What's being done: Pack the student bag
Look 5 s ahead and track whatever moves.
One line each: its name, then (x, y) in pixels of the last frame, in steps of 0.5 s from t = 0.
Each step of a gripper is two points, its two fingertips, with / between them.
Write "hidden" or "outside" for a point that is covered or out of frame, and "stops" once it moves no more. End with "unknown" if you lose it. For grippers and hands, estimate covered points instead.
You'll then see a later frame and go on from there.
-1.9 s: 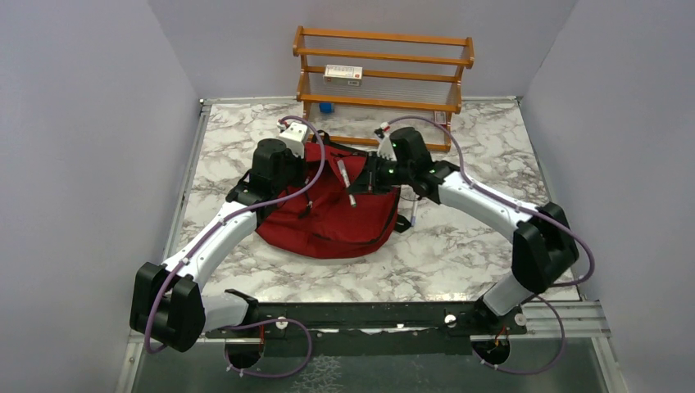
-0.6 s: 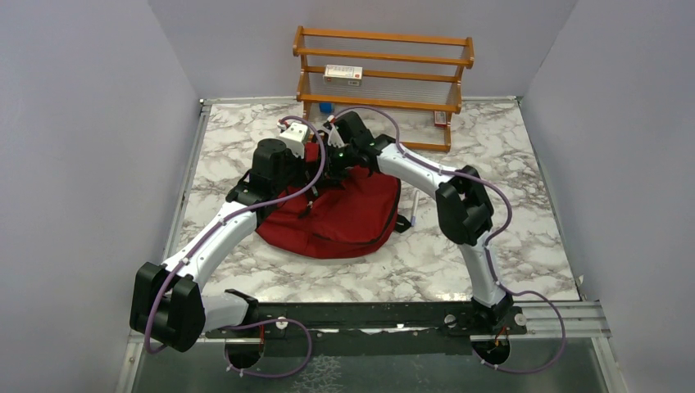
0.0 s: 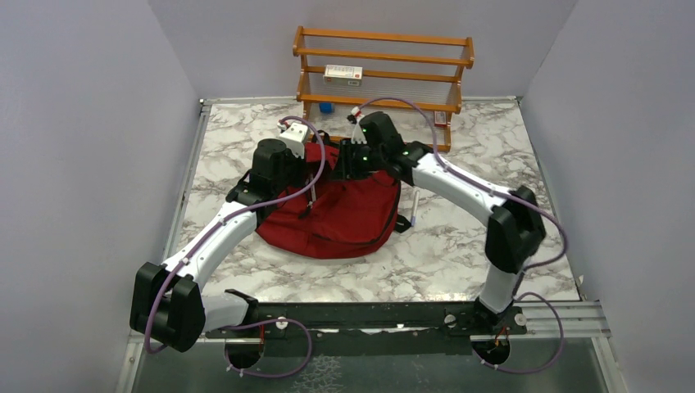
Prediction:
white pen with lavender cap: (415, 207) (415, 207) (415, 207) (415, 207) (415, 207) (420, 196) (409, 183) (367, 178) (341, 179) (324, 179) (318, 183)
robot's right gripper: (329, 178)/(336, 178) (393, 169)/(412, 170) (411, 196)/(429, 199) (408, 209)/(425, 212) (408, 205)/(421, 207) (420, 208)/(423, 208) (407, 171)/(409, 171) (366, 177)/(368, 178) (341, 174)/(343, 175) (327, 176)/(329, 177) (319, 183)/(321, 184)

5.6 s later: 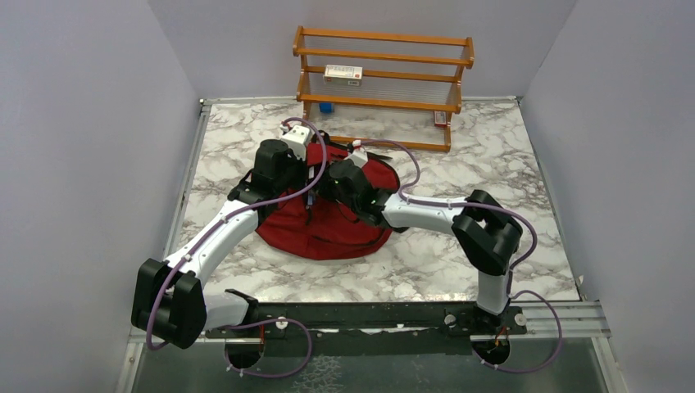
robot's left gripper: (307, 169)/(307, 169) (307, 168)/(307, 168) (307, 168)/(307, 168) (314, 170)/(314, 170) (318, 172)/(319, 172) (311, 174)/(327, 176) (292, 174)/(312, 171) (276, 205)/(295, 195) (271, 212)/(288, 200) stops
robot's right gripper: (309, 183)/(311, 183) (306, 173)/(312, 175) (325, 180)/(333, 180) (352, 196)/(363, 195) (357, 211)/(375, 207) (358, 211)/(382, 204) (346, 190)/(369, 183) (317, 218)/(336, 207) (319, 230)/(322, 206) (312, 245)/(305, 227) (308, 236)/(302, 225)

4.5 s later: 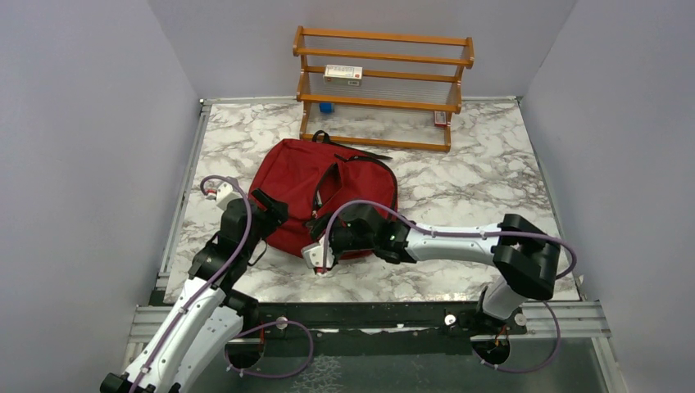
robot's left gripper: (269, 216)/(286, 204) (268, 216)/(285, 203) (268, 216)/(284, 204) (267, 216)/(284, 203) (267, 213)/(284, 204) (289, 208)/(309, 208) (302, 201)/(322, 209) (302, 196)/(324, 204) (309, 194)/(317, 196) (317, 205)/(317, 205) (314, 215)/(314, 215)
robot's right gripper: (312, 245)/(305, 227) (308, 236)/(302, 225) (302, 225)/(300, 220) (297, 222)/(297, 222) (307, 204)/(307, 204) (317, 190)/(317, 190) (313, 181)/(313, 181) (307, 179)/(307, 179) (306, 180)/(306, 180) (309, 182)/(309, 182) (323, 160)/(323, 160)

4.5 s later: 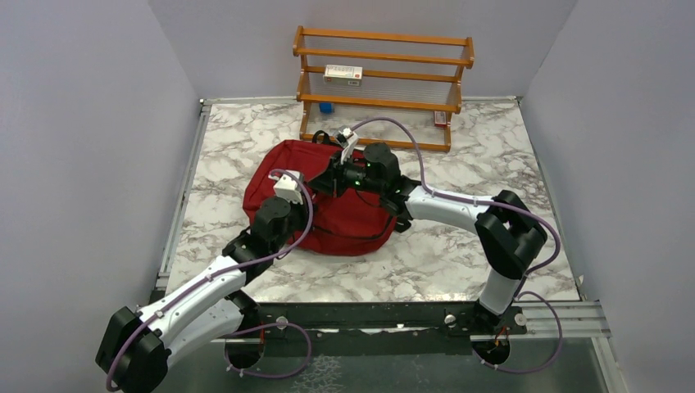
robot's left gripper: (317, 205)/(317, 205) (314, 215)/(314, 215) (312, 217)/(312, 217) (313, 218)/(313, 218) (313, 219)/(313, 219) (312, 220)/(312, 220) (312, 220)/(312, 220) (313, 219)/(313, 219) (313, 218)/(313, 218) (312, 218)/(312, 218) (307, 224)/(307, 224)
robot's right gripper: (309, 182)/(309, 182) (323, 160)/(323, 160) (318, 179)/(324, 174) (309, 190)/(315, 185) (307, 202)/(313, 197) (301, 206)/(308, 201) (304, 207)/(305, 206) (304, 200)/(304, 200) (307, 189)/(307, 189) (321, 167)/(321, 167) (333, 152)/(333, 152)

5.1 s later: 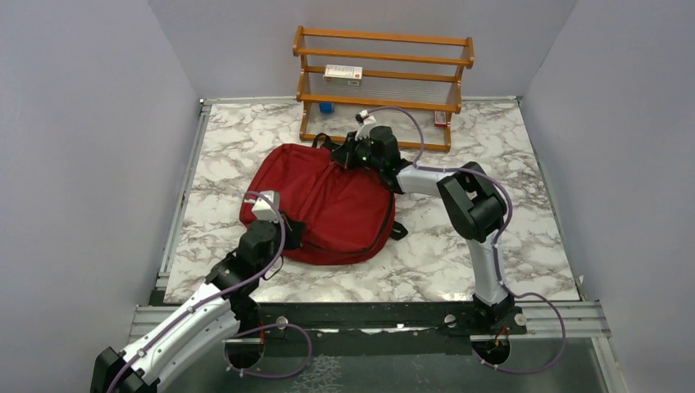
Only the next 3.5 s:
robot's left gripper: (304, 223)/(304, 223) (291, 226)/(291, 226) (284, 223)/(300, 220) (298, 208)/(316, 209) (274, 180)/(303, 180) (237, 178)/(266, 171) (228, 189)/(259, 181) unknown
robot's right gripper: (332, 154)/(332, 154) (326, 160)/(326, 160) (349, 143)/(349, 143) (362, 147)/(368, 144) (395, 154)/(413, 150) (435, 178)/(467, 180) (452, 191)/(483, 198) unknown

